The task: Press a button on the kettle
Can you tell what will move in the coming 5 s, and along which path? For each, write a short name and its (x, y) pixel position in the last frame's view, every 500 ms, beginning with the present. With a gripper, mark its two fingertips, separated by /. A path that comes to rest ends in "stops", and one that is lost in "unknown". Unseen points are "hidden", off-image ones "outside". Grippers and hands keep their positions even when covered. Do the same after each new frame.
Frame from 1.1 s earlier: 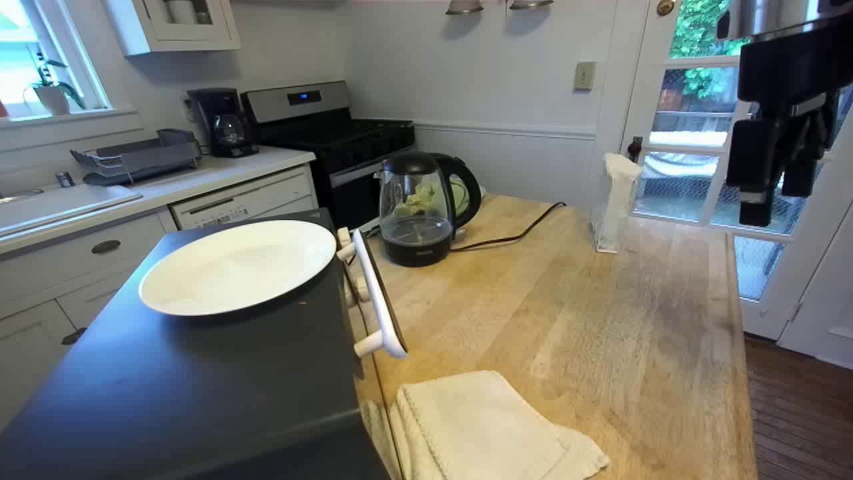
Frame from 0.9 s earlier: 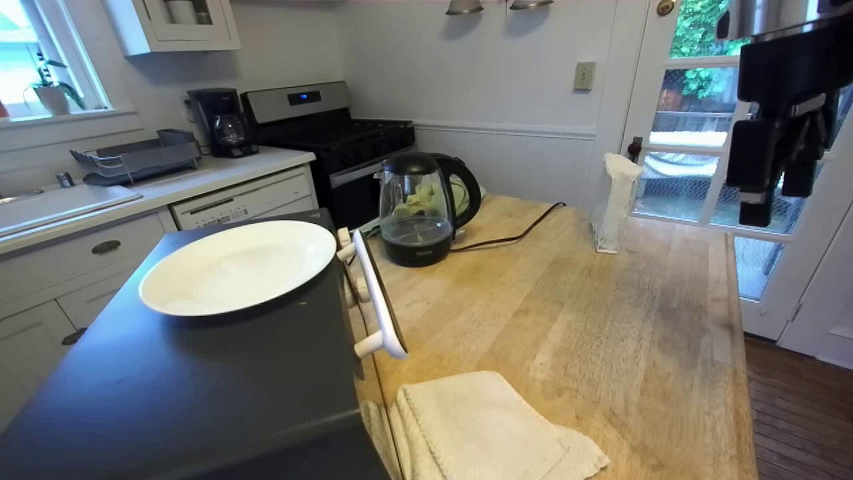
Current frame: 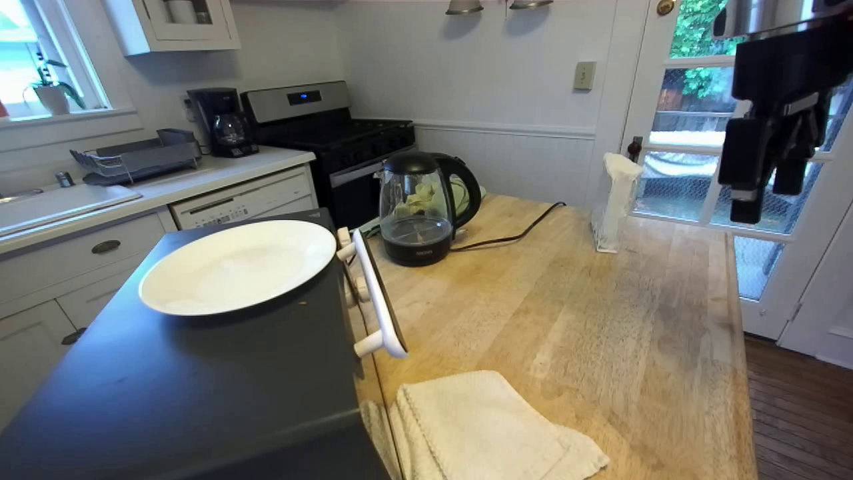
gripper: (785, 193)/(745, 220) (658, 193)/(622, 213) (572, 204)/(551, 215) (515, 225)/(510, 228) (511, 226)/(511, 226) (500, 223)/(500, 223) (488, 230)/(488, 230) (479, 227)/(478, 227) (473, 230)/(472, 230) (468, 232)/(468, 232) (464, 233)/(464, 233)

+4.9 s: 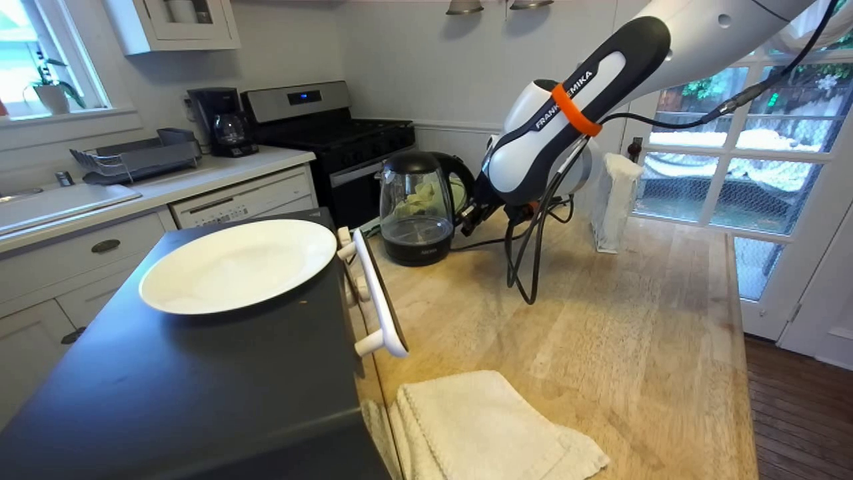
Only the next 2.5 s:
gripper: (465, 233)/(465, 233) (464, 230)/(463, 230) (472, 226)/(472, 227) (486, 219)/(486, 220) (500, 194)/(496, 195) (538, 142)/(518, 144)

